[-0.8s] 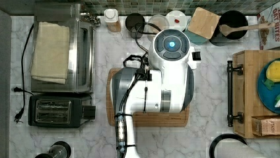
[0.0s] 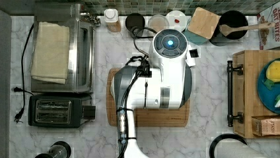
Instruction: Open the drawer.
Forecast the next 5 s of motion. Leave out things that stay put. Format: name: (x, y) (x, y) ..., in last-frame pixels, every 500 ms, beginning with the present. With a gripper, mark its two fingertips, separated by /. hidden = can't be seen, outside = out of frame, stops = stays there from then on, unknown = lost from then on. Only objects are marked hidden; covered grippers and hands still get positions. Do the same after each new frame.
wooden drawer with black handle: (260, 93) (260, 93) (260, 93) (260, 93) (260, 93) (260, 93) (260, 93) (260, 93) (259, 93) (259, 93) (249, 93)
gripper: (169, 78)/(151, 66) (183, 71)/(161, 69) (221, 75)/(200, 72) (246, 92)/(225, 87) (239, 93)/(218, 89) (233, 88)/(213, 87) (234, 91)/(214, 90) (234, 87)/(215, 85) (231, 90)/(213, 87) (231, 92)/(212, 90) (221, 88)/(204, 86)

